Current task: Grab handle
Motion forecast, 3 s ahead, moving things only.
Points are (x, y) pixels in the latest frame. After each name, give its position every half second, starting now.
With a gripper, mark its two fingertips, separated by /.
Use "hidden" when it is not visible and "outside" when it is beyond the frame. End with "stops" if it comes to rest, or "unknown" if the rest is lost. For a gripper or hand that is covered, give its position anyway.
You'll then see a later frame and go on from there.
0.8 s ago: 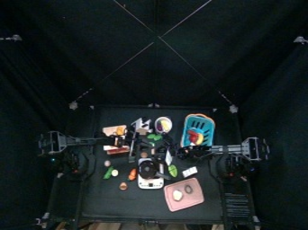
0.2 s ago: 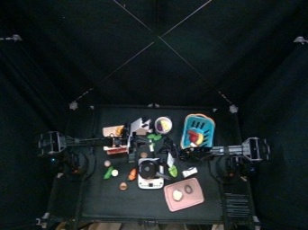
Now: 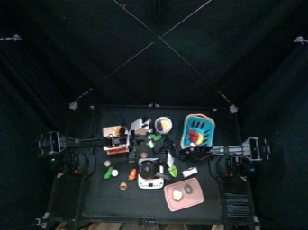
toy knife with black handle: (153, 147) (152, 145) (153, 143) (153, 141) (154, 140) (155, 140) (156, 140)
robot's left gripper: (148, 140)/(148, 142) (145, 137)/(144, 139) (144, 135)/(144, 137) (145, 134)/(144, 136) (144, 133)/(144, 135) (144, 132)/(144, 134) (144, 139)/(144, 142)
robot's right gripper: (154, 162)/(156, 153) (157, 153)/(160, 145) (158, 151)/(160, 143) (158, 151)/(160, 143) (158, 150)/(160, 142) (159, 145)/(160, 143) (167, 142)/(167, 140)

